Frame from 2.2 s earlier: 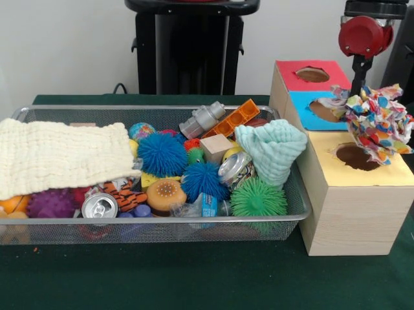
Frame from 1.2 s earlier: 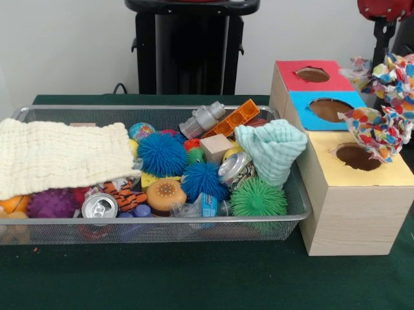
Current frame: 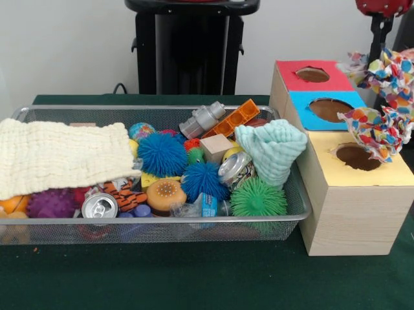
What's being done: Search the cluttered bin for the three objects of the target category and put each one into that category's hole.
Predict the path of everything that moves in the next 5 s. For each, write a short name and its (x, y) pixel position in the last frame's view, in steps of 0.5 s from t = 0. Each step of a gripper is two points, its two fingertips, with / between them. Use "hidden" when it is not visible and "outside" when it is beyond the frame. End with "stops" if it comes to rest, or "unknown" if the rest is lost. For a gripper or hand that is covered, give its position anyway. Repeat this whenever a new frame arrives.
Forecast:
crumpled polka-dot paper: (386, 79) (381, 94) (380, 95) (385, 97) (390, 97) (386, 94) (375, 86) (378, 76) (380, 68) (373, 60) (353, 60)
crumpled polka-dot paper: (378, 132) (379, 132) (382, 127) (388, 125) (391, 125) (389, 127) (383, 131) stops
gripper: (377, 67)/(377, 67) (367, 84)/(367, 84) (366, 85)/(366, 85) (373, 88)/(373, 88) (380, 86)/(380, 86) (376, 86)/(376, 86) (360, 77)/(360, 77) (362, 66)/(362, 66) (368, 60)/(368, 60) (358, 49)/(358, 49) (332, 48)/(332, 48)

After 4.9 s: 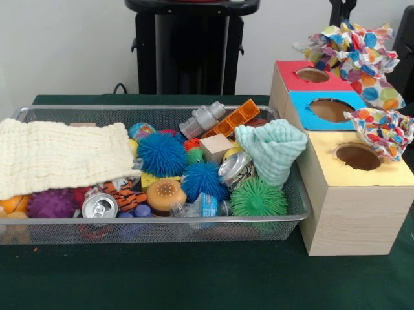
crumpled polka-dot paper: (354, 59) (345, 63) (335, 70) (300, 79) (291, 85) (271, 103) (242, 113) (220, 161) (213, 183) stops
gripper: (336, 47)/(336, 47) (326, 50)/(326, 50) (322, 56)/(322, 56) (282, 65)/(282, 65) (273, 71)/(273, 71) (257, 88)/(257, 88) (222, 96)/(222, 96) (228, 111)/(213, 113) (250, 120)/(236, 123) (259, 102)/(245, 106) (279, 74)/(263, 78)

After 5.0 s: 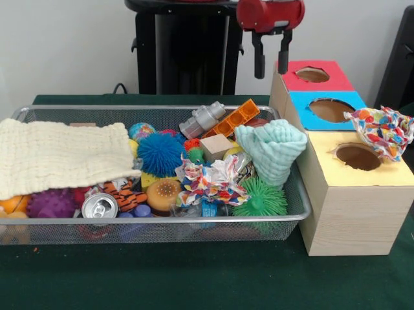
gripper: (279, 74)/(263, 78) (306, 67)/(291, 71) (337, 67)/(323, 72) (350, 68)/(338, 74) (365, 67)/(353, 74) (386, 61)/(375, 68) (393, 59)/(383, 65) (388, 68)/(377, 74) (384, 73)/(374, 78) (392, 73)/(380, 78) (410, 70)/(399, 75)

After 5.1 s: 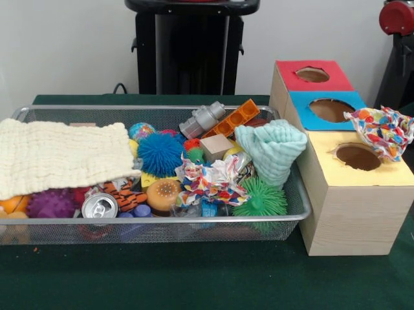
gripper: (413, 70)/(403, 75) outside/(406, 80) outside/(405, 82) outside/(404, 81) (413, 86)/(401, 89) (393, 100)/(381, 103) (374, 108)/(361, 111) (371, 115)/(358, 118) (375, 114)/(363, 118) (380, 110)/(368, 113) (389, 101)/(377, 103)

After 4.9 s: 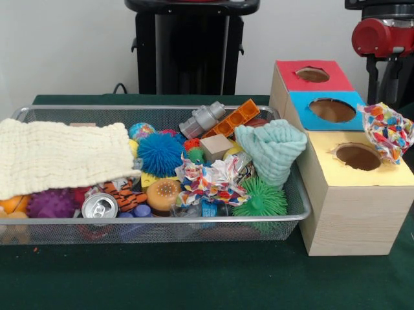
crumpled polka-dot paper: (389, 130) (387, 130) (387, 130) (389, 129) (383, 131) (382, 132) (382, 132) (382, 132) (382, 132) (382, 133) (383, 137)
gripper: (388, 103)/(375, 105) (391, 99)/(379, 101) (391, 99)/(379, 101) (396, 98)/(384, 100) (407, 93)/(397, 95) outside/(409, 88) outside outside outside outside/(407, 110) (405, 125)/(395, 128)

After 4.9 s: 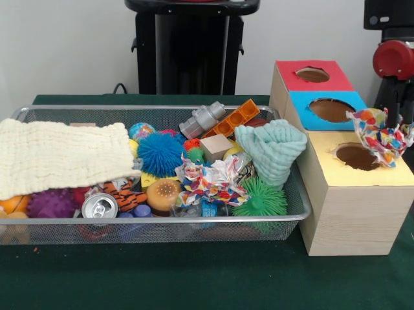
crumpled polka-dot paper: (383, 136) (384, 139) (384, 140) (382, 142) (385, 144) (383, 146) (375, 149) (364, 154) (358, 153) (344, 146) (315, 134)
gripper: (407, 122)/(396, 125) (403, 136)/(393, 138) (402, 140)/(393, 143) (396, 148)/(388, 150) (400, 153)/(394, 155) (394, 157)/(394, 157) (382, 163)/(382, 163) (365, 169)/(365, 169) (360, 170)/(360, 170) (345, 160)/(345, 160) (315, 146)/(315, 146)

